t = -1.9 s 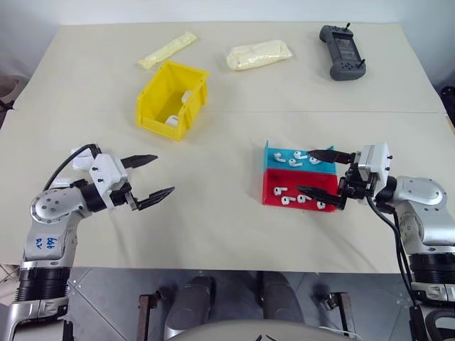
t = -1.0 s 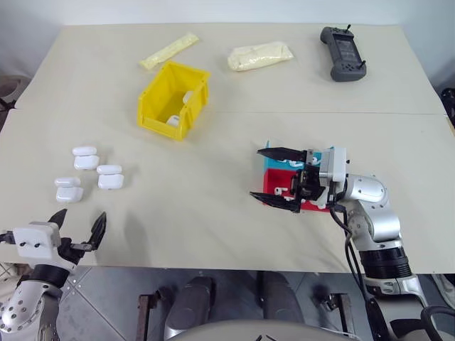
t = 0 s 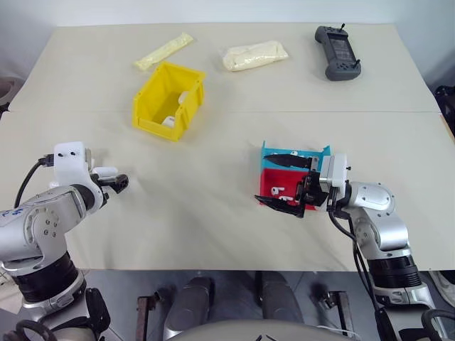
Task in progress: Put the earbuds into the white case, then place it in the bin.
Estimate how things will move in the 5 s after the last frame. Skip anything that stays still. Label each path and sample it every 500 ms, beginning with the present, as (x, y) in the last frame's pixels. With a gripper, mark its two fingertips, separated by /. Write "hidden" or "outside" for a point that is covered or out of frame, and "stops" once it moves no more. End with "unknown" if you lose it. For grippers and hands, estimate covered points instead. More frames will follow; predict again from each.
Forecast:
white earbud charging case: (107, 178) (107, 178) (109, 177) (169, 169) (243, 178) (274, 185) (272, 186) (270, 185) (270, 184) (269, 183) (264, 179)
white earbud: hidden hidden hidden hidden (327, 206) (325, 205) (331, 207) (332, 209) (332, 209) (331, 208) (319, 171)
white earbud: (311, 159) (311, 159) (311, 159) (317, 161) (319, 162) (317, 161) (324, 164) (325, 164) (325, 164) (323, 162) hidden
left gripper: (87, 179)/(126, 179) (89, 182)/(127, 183) (96, 183)/(124, 183) (160, 168)/(183, 183) (238, 168)/(255, 200) (270, 171)/(284, 208) (268, 173)/(283, 209) (266, 173)/(281, 208) (266, 173)/(281, 207) (265, 172)/(280, 206) (260, 169)/(273, 203)
right gripper: (263, 157)/(254, 196) (262, 157)/(252, 195) (263, 159)/(251, 197) (296, 156)/(281, 191) (348, 173)/(326, 204) (366, 183)/(344, 215) (336, 185)/(327, 222) (328, 190)/(325, 221) (329, 196)/(327, 217) (328, 202)/(328, 212) (317, 165)/(314, 175)

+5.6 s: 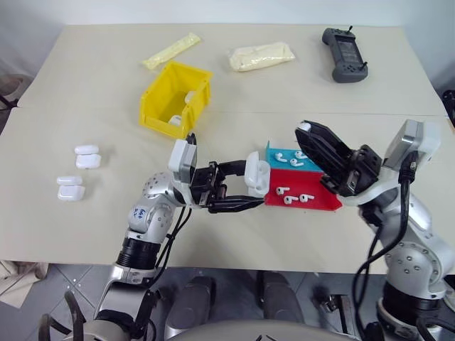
white earbud charging case: (257, 175) (257, 169) (258, 166) (259, 163) (259, 161) (247, 169) (249, 166) (252, 163) stops
white earbud: (304, 127) (279, 138) (270, 146) (267, 151) (265, 154) (251, 161) (253, 158) (255, 155) stops
left gripper: (254, 166)/(264, 200) (254, 163)/(266, 195) (254, 160)/(266, 191) (255, 157)/(265, 188) (256, 154)/(267, 186) (244, 162)/(257, 190) (246, 159)/(260, 186) (247, 155)/(262, 183) stops
right gripper: (304, 121)/(296, 131) (279, 132)/(272, 141) (271, 140)/(262, 157) (269, 145)/(257, 174) (295, 153)/(279, 188) (395, 182)/(367, 210) (363, 162)/(346, 190) (332, 142)/(326, 171) (315, 143)/(315, 166) (311, 152)/(313, 165) (311, 153)/(311, 163)

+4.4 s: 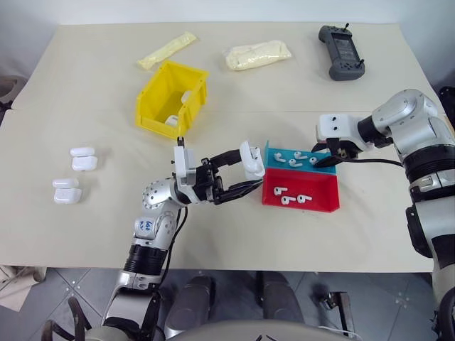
white earbud charging case: (252, 161) (250, 161) (250, 159) (251, 156) (255, 155) (256, 153) (254, 152) (252, 150) (245, 167) (246, 179) (224, 171)
white earbud: (255, 153) (253, 153) (252, 151) (255, 148) hidden hidden hidden (256, 143) hidden hidden hidden
white earbud: (316, 160) (314, 158) (314, 153) (294, 134) (273, 144) (263, 149) (261, 153) (259, 157) hidden hidden hidden
left gripper: (247, 153)/(263, 180) (246, 154)/(261, 180) (245, 153)/(261, 180) (247, 149)/(262, 176) (250, 148)/(265, 174) (251, 147)/(267, 172) (249, 146)/(265, 171) (247, 144)/(264, 170) (241, 158)/(251, 184) (244, 167)/(250, 194) (218, 162)/(231, 186)
right gripper: (311, 151)/(313, 166) (311, 153)/(312, 163) (310, 148)/(310, 158) (292, 130)/(289, 140) (274, 141)/(268, 149) (267, 147)/(260, 156) (272, 154)/(264, 168) (277, 161)/(268, 180) (271, 166)/(268, 176) (248, 173)/(248, 177) (272, 168)/(266, 180)

